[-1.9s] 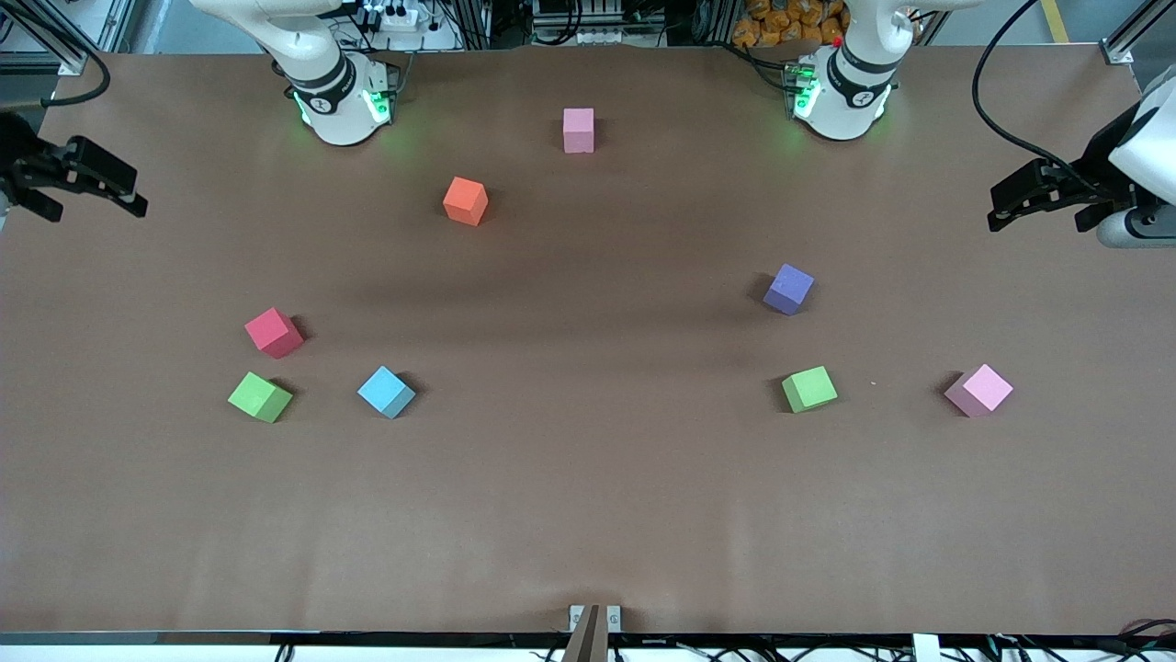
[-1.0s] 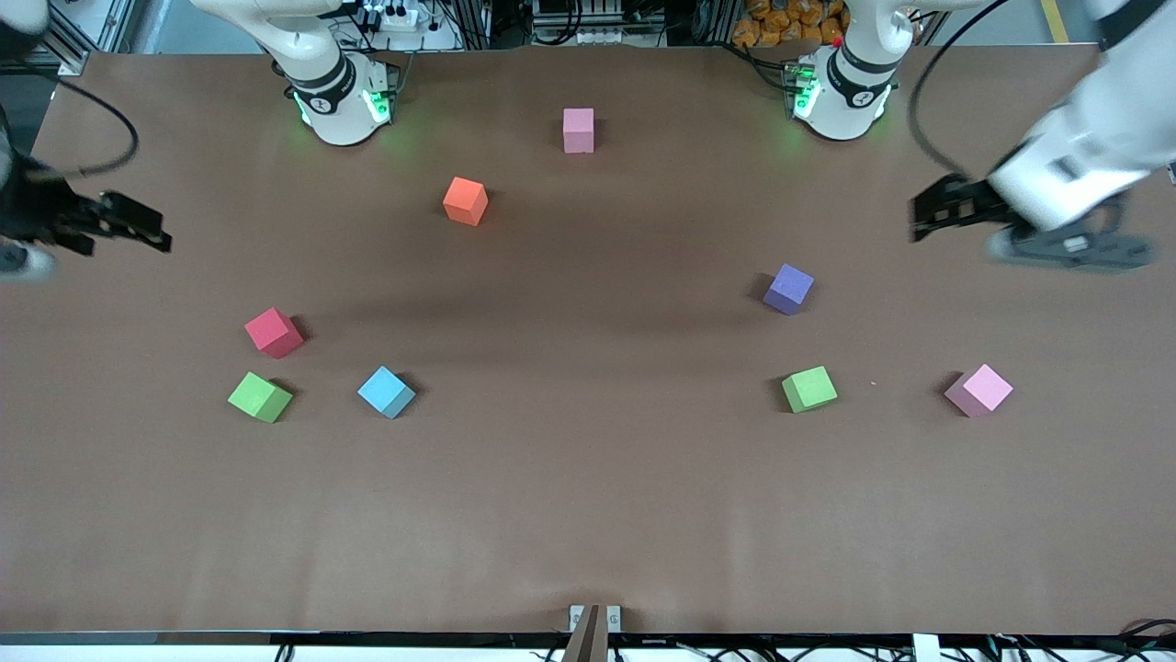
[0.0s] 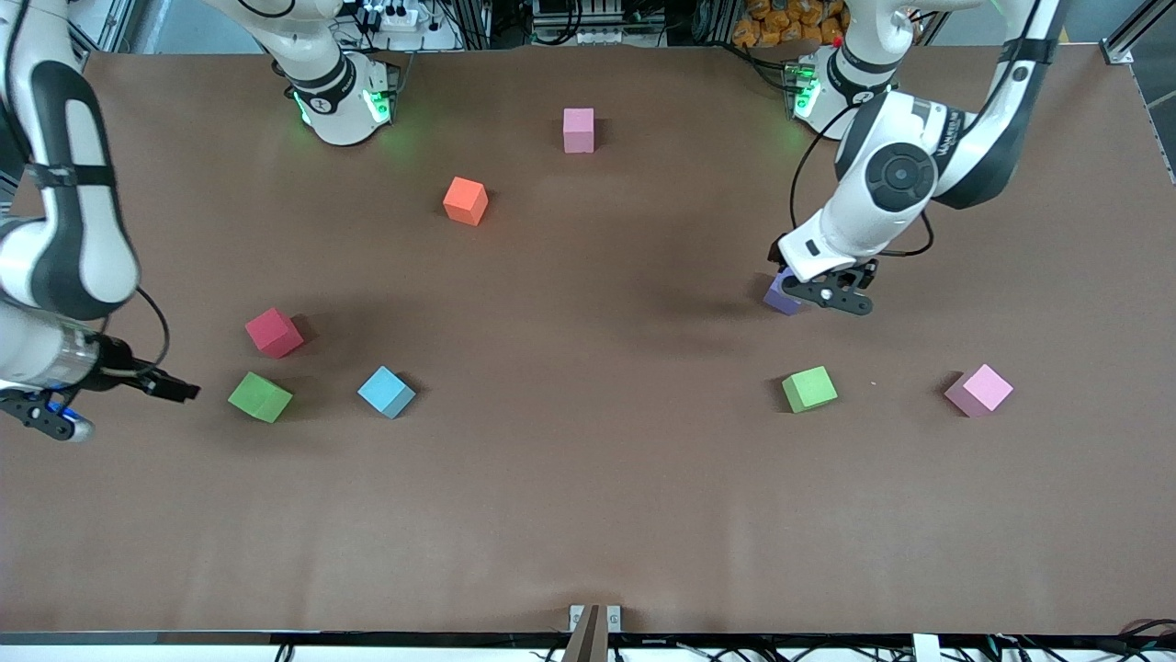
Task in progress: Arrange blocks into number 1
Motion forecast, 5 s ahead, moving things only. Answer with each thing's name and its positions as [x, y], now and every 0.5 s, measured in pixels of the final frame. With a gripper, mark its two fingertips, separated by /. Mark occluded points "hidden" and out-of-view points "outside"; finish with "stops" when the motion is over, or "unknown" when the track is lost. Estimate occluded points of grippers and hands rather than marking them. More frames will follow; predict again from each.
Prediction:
purple block: [788, 289] hidden hidden hidden hidden hidden [638, 222] [589, 180] [581, 168] hidden hidden
green block: [259, 397] [260, 397] [262, 397] [263, 398] [266, 397] [272, 390] [282, 382] [300, 379] [323, 375] [359, 360] [396, 345]
robot's left gripper: [782, 270]/[835, 285] [768, 269]/[816, 285] [764, 275]/[810, 292] [761, 278]/[806, 296] [766, 283]/[795, 294] [692, 262]/[720, 266] [622, 214]/[650, 215] [572, 172]/[600, 173] [565, 161]/[592, 162] stops
robot's right gripper: [150, 369]/[193, 391] [203, 383]/[239, 411] [236, 387]/[268, 415] [249, 383]/[278, 409] [257, 388]/[278, 406] [256, 383]/[279, 399] [269, 372]/[296, 384] [287, 372]/[316, 381] [312, 370]/[342, 377] [338, 360]/[369, 365] [393, 336]/[425, 340]

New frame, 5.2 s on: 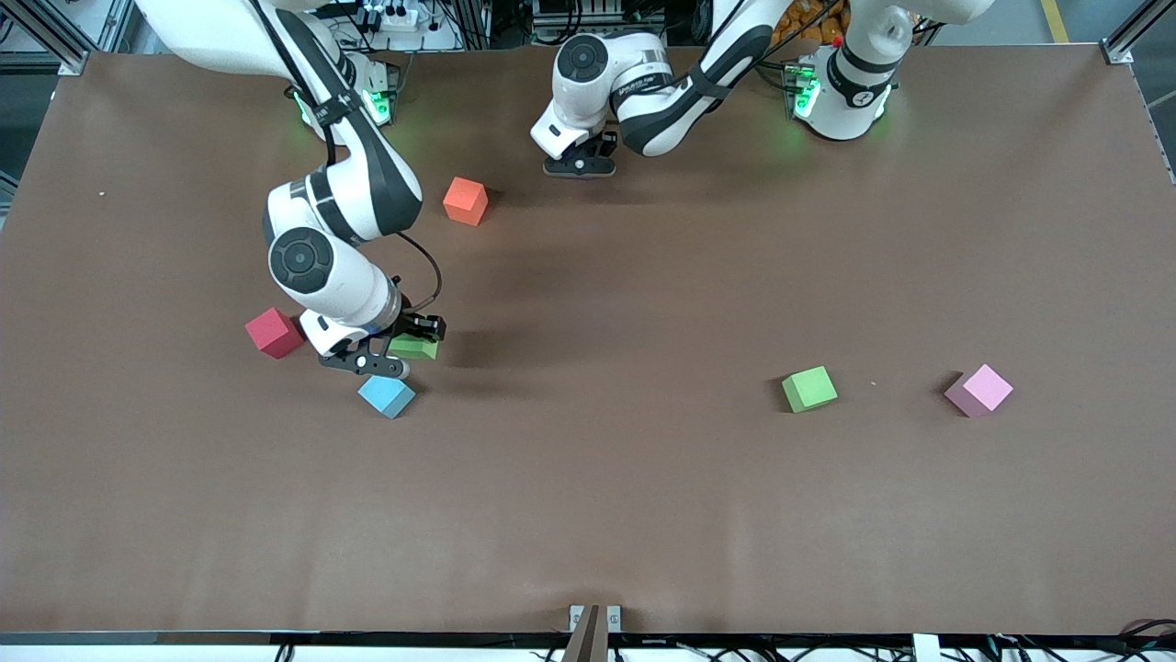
green block: [413, 338] [413, 338] [413, 338] [426, 334] [489, 310] [552, 257] [574, 214] [578, 200] [581, 192] stops
robot's left gripper: [563, 157]/[588, 158] [559, 157]/[585, 157] [561, 155]/[597, 155] [552, 164]/[596, 162] [597, 248]/[648, 242] [736, 346]/[790, 343] [786, 374]/[838, 366] [789, 381]/[838, 373] [798, 392]/[847, 384] [796, 393]/[845, 385] [798, 394]/[832, 389]
robot's right gripper: [400, 332]/[432, 337] [398, 333]/[430, 338] [398, 332]/[430, 337] [399, 332]/[431, 337] [469, 310]/[501, 311] [535, 253]/[566, 254] [557, 213]/[586, 214] [563, 196]/[592, 198] [567, 189]/[594, 192] stops

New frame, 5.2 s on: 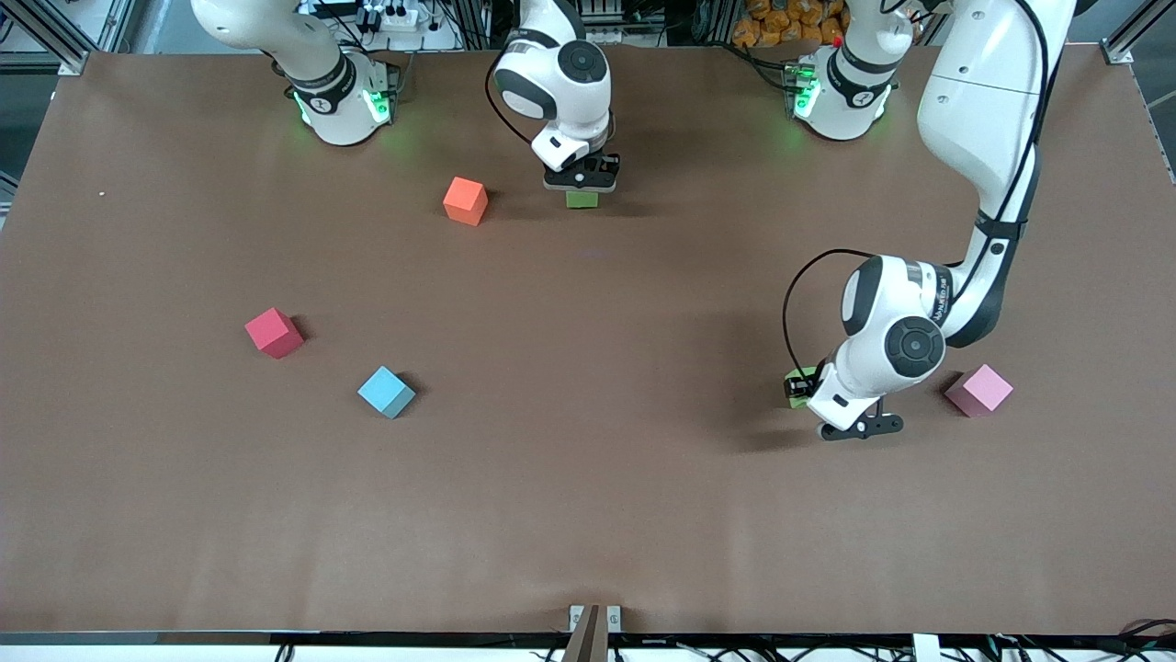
green block: [808, 386] [784, 384] [713, 355] hidden hidden hidden [579, 221] stops
light blue block: [386, 392] [386, 392] [386, 392] [386, 392] [386, 392] [386, 392] [386, 392] [387, 392] [389, 393] [398, 395] [448, 384]
robot's left gripper: [795, 394]/[826, 390] [767, 392]/[799, 390] [700, 361]/[731, 358] [620, 291]/[650, 287] [579, 240]/[609, 236] [570, 229]/[599, 227] [562, 222]/[590, 221] [563, 222]/[592, 221] [553, 233]/[598, 228] [624, 296]/[677, 289] [760, 355]/[818, 349]
robot's right gripper: [567, 187]/[595, 188] [559, 185]/[602, 187] [512, 233]/[557, 244] [428, 302]/[470, 325] [376, 342]/[413, 372] [341, 369]/[379, 394] [345, 380]/[383, 406] [352, 379]/[387, 408] [369, 376]/[401, 408] [390, 383]/[411, 402] [435, 372]/[460, 386]

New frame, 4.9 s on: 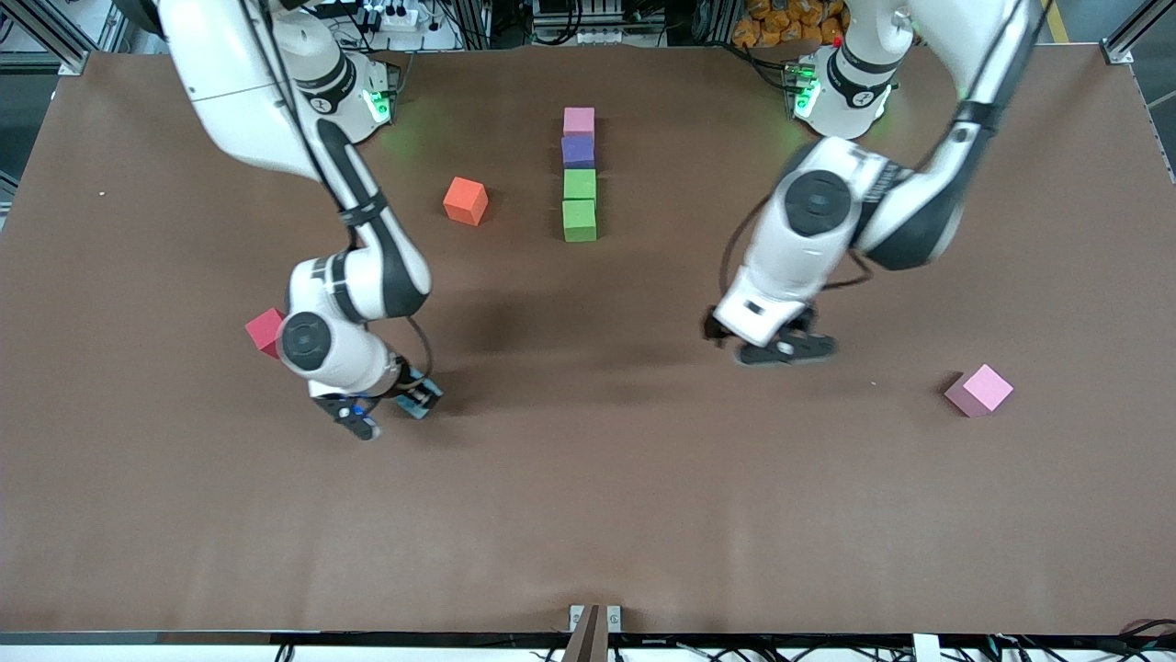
light blue block: [415, 393] [518, 341] [580, 282] [585, 269] [587, 261] [586, 256] [582, 257] stops
robot's left gripper: [719, 343]/[776, 337] [860, 359]/[923, 354] [970, 321]/[1040, 309] [1014, 280]/[1086, 265] [998, 268]/[1069, 253] [995, 267]/[1066, 253] [993, 267]/[1065, 253] [991, 267]/[1062, 253] [987, 266]/[1059, 252] [995, 258]/[1069, 244] [1009, 237]/[1085, 223]
robot's right gripper: [408, 380]/[431, 397] [514, 326]/[542, 333] [569, 274]/[598, 277] [569, 261]/[597, 262] [578, 245]/[605, 246] [570, 250]/[598, 251] [568, 250]/[595, 251] [560, 247]/[592, 248] [539, 235]/[586, 239] [452, 288]/[503, 295] [317, 348]/[370, 354]

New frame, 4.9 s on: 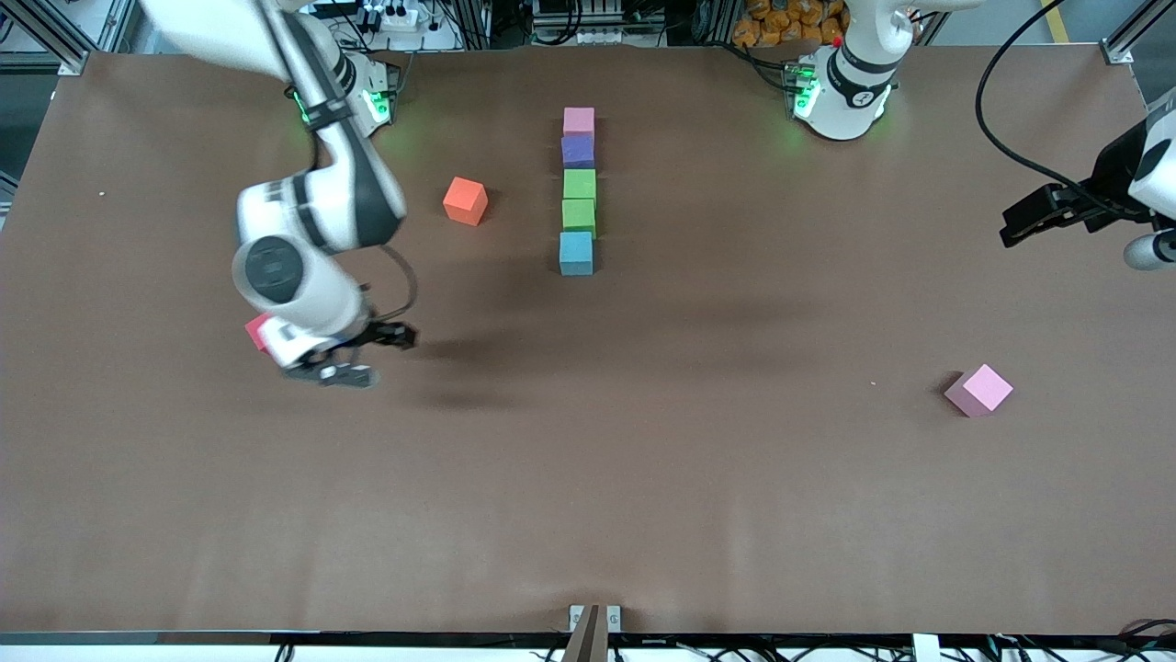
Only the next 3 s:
robot's left gripper: [1006, 242]/[1082, 227] [993, 224]/[1071, 213] stops
robot's right gripper: [353, 336]/[406, 343] [284, 352]/[338, 356] [259, 330]/[313, 329] [209, 308]/[270, 304] [125, 259]/[200, 251] [100, 240]/[179, 229] [97, 232]/[176, 221]

